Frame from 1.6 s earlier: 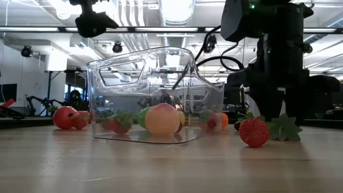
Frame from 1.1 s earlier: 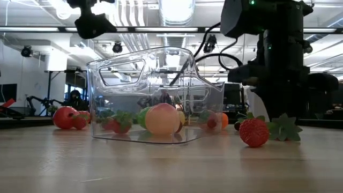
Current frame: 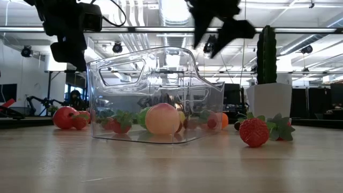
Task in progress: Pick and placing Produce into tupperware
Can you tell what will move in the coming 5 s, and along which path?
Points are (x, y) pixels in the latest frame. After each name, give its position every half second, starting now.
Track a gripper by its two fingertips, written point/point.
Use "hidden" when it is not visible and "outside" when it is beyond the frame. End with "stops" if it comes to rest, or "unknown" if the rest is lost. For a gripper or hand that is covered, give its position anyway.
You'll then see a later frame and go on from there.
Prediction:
large smooth red fruit: (65, 117) (65, 117) (65, 117) (65, 117) (65, 117) (65, 117) (71, 118) (77, 112) (92, 86) (135, 43) (147, 72)
robot's left gripper: (85, 68)/(84, 50) (81, 68)/(80, 50) (57, 82)/(62, 80) (76, 86)/(60, 90) (72, 100)/(61, 101) (68, 114)/(57, 114) (79, 115)/(69, 116) (78, 115)/(70, 116) (94, 84)/(92, 81) (145, 28)/(140, 6) (142, 71)/(142, 48)
robot's right gripper: (197, 50)/(212, 57) (252, 84)/(256, 83) (269, 71)/(281, 74) (271, 54)/(286, 62) (272, 59)/(287, 66) (274, 63)/(289, 69) (273, 63)/(289, 69) (273, 63)/(289, 69) (274, 63)/(289, 69) (273, 63)/(289, 69) (275, 56)/(290, 67)

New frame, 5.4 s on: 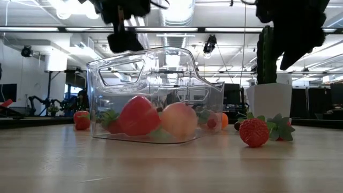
dark red grape: (238, 126) (238, 126) (238, 126) (238, 126) (238, 126) (238, 126) hidden (214, 48) hidden hidden hidden
robot's left gripper: (142, 48)/(141, 15) (128, 3)/outside (119, 10)/outside (117, 23)/outside (118, 24)/outside (118, 24)/outside (118, 24)/outside (118, 25)/outside (119, 32)/outside (65, 84)/(76, 82) (72, 110)/(82, 114)
robot's right gripper: (272, 62)/(281, 71) (249, 106)/(253, 104) (242, 116)/(246, 115) (241, 124)/(243, 123) (237, 133)/(238, 131) (238, 131)/(239, 130) (233, 84)/(235, 88) (189, 47)/(194, 58) (216, 45)/(222, 56) (265, 48)/(274, 59) (270, 54)/(281, 64)

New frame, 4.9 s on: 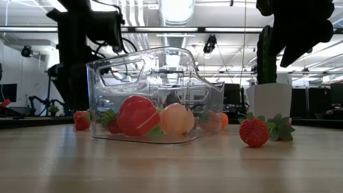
strawberry: (83, 123) (83, 123) (83, 123) (81, 123) (84, 115) (102, 72) (147, 38) (161, 121) stops
robot's left gripper: (70, 106)/(82, 109) (77, 117)/(87, 120) (83, 122)/(90, 123) (77, 124)/(82, 125) (77, 125)/(81, 126) (113, 72)/(116, 67) (148, 46)/(150, 33) (151, 38)/(157, 5) (101, 56)/(112, 36) (91, 67)/(101, 54) (86, 74)/(94, 64)
robot's right gripper: (272, 57)/(282, 67) (269, 50)/(279, 61) (268, 50)/(278, 61) (267, 50)/(278, 61) (267, 50)/(278, 61) (267, 50)/(278, 61) (272, 54)/(284, 62) (320, 41)/(325, 56) (304, 82)/(294, 84) (287, 114)/(278, 114) (282, 133)/(273, 131)

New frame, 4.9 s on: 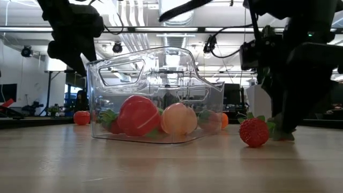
strawberry: (281, 129) (281, 129) (267, 101) (181, 72) (197, 122) stops
strawberry: (107, 121) (107, 121) (107, 121) (107, 121) (107, 121) (107, 121) (107, 121) (107, 121) (111, 122) (125, 124) (139, 125)
robot's left gripper: (86, 74)/(95, 64) (86, 74)/(95, 63) (86, 74)/(95, 63) (86, 74)/(95, 63) (81, 77)/(89, 68) (89, 104)/(97, 103) (96, 123)/(103, 126) (106, 125)/(111, 126) (117, 110)/(120, 109) (149, 46)/(149, 37) (169, 42)/(171, 8)
robot's right gripper: (284, 130)/(274, 128) (280, 136)/(274, 133) (266, 107)/(264, 108) (179, 49)/(187, 58) (220, 51)/(234, 51) (228, 46)/(243, 47) (231, 46)/(246, 47) (231, 46)/(246, 47) (232, 46)/(246, 47) (238, 42)/(251, 42) (249, 41)/(261, 42)

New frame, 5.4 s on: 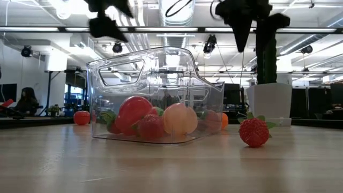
clear plastic bin: (155, 96) (169, 99) (168, 99) (168, 99) (158, 96) (151, 94) stops
large smooth red fruit: (136, 116) (156, 116) (159, 116) (160, 116) (129, 116) (110, 117) stops
strawberry: (150, 127) (179, 127) (184, 126) (184, 126) (175, 128) (170, 129) stops
small orange: (220, 121) (222, 121) (225, 121) (225, 121) (225, 121) (225, 121) (224, 118) (206, 75) (163, 90) hidden hidden
peach: (180, 119) (192, 119) (196, 119) (196, 119) (192, 119) stops
strawberry: (114, 123) (135, 123) (137, 123) (137, 123) (129, 123) (124, 123) hidden hidden hidden hidden hidden
robot's left gripper: (126, 41)/(131, 20) (106, 44)/(113, 30) (104, 57)/(109, 47) (106, 56)/(112, 47) (106, 57)/(111, 49) (106, 58)/(110, 50) (104, 61)/(108, 54) (104, 61)/(107, 54) (100, 64)/(108, 55) (92, 72)/(106, 64) (76, 92)/(93, 92)
robot's right gripper: (242, 53)/(258, 56) (218, 96)/(238, 101) (206, 72)/(225, 79) (205, 99)/(221, 102) (224, 98)/(240, 96) (218, 114)/(235, 112) (220, 126)/(234, 123) (208, 96)/(222, 97) (186, 31)/(199, 48) (179, 10)/(197, 29) (186, 10)/(203, 25)

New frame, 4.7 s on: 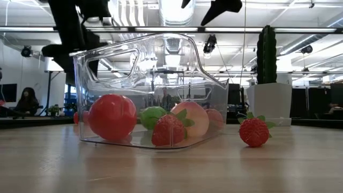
red tomato: (82, 118) (82, 118) (82, 118) (84, 118) (90, 112) (107, 66) (131, 37) (148, 102) (153, 116) stops
robot's left gripper: (77, 79)/(94, 79) (71, 101)/(88, 101) (71, 117)/(87, 119) (77, 115)/(92, 117) (78, 116)/(90, 117) (115, 67)/(120, 59) (132, 49)/(132, 29) (147, 66)/(155, 42) (98, 65)/(115, 57) (94, 85)/(109, 84) (101, 106)/(117, 105)
robot's right gripper: (184, 8)/(202, 25) (187, 14)/(204, 28) (190, 20)/(207, 33) (190, 20)/(208, 33) (190, 20)/(208, 33) (192, 19)/(209, 31) (206, 9)/(221, 20) outside/(235, 12) (220, 13)/(236, 23) (205, 37)/(222, 43) (207, 36)/(224, 43)

